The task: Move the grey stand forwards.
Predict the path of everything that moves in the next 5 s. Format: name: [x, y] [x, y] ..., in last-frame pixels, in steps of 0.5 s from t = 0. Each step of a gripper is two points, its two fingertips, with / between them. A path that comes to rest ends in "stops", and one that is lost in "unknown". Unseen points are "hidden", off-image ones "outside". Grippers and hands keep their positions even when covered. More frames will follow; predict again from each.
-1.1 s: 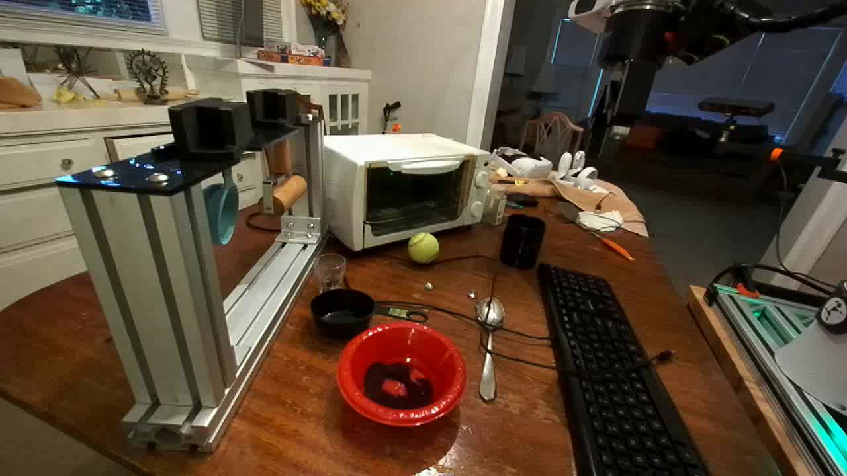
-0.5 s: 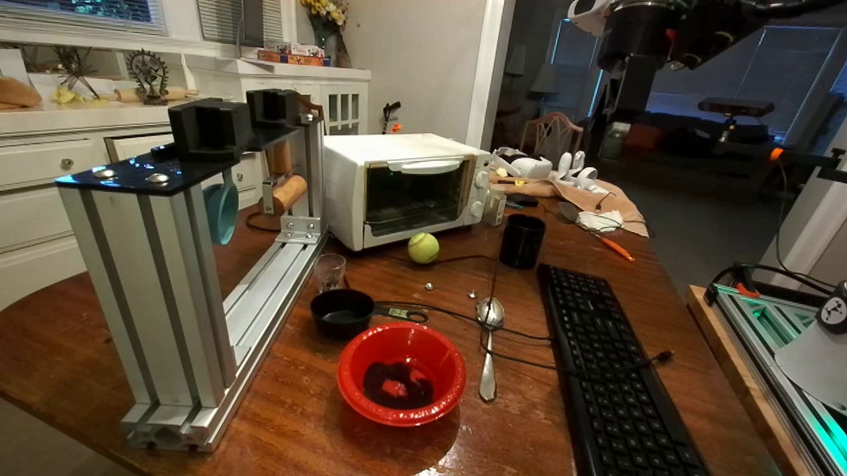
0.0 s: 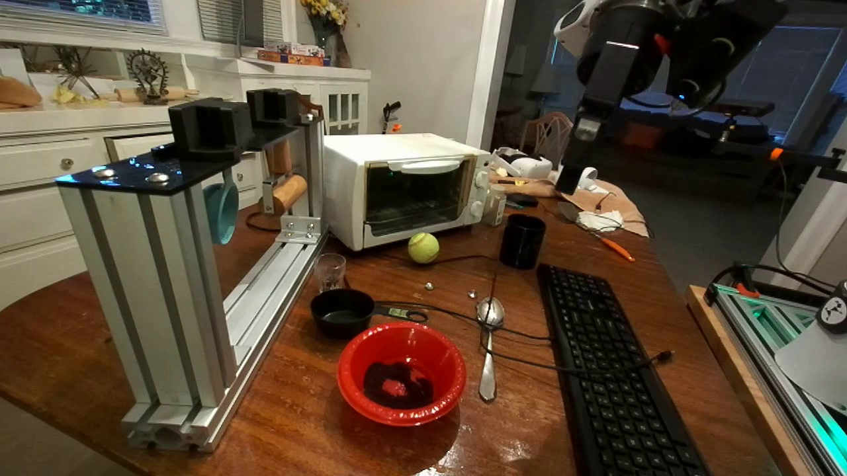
gripper: [563, 193]/[572, 172] [487, 184]/[475, 117] [396, 168]/[366, 76] [371, 156]/[330, 51] [307, 170]/[257, 71] [258, 199]/[219, 140] [222, 186]/[202, 158] [229, 193]/[204, 159] [214, 185]/[180, 133] [200, 187]/[180, 156] [196, 184]/[188, 171]

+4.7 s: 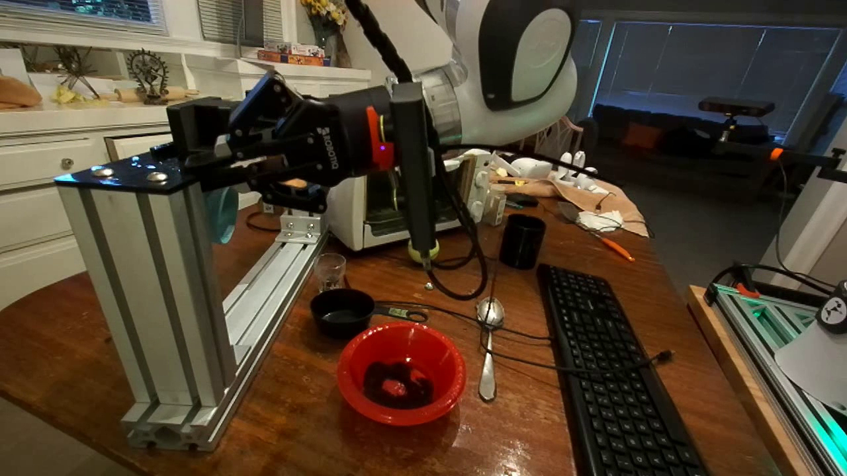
grey aluminium stand: [196, 270] [196, 270] [201, 270] [207, 271] [213, 272] [225, 272] [260, 270] [296, 266] [306, 264] stops
red bowl: [401, 374] [401, 374] [401, 374] [401, 374] [401, 374] [401, 374] [405, 373] [414, 370] [425, 369] stops
black measuring cup: [352, 312] [352, 312] [352, 312] [352, 312] [352, 312] [352, 312] [358, 311] [365, 310] stops
gripper: [197, 185]/[187, 171] [197, 184]/[189, 172] [211, 186]/[203, 174] [228, 188]/[220, 176] [240, 189]/[232, 177] [259, 189]/[252, 178] [289, 190]/[283, 179] [333, 184]/[328, 174] [352, 179]/[340, 149] [387, 108]/[366, 34] [473, 85]/[469, 31]

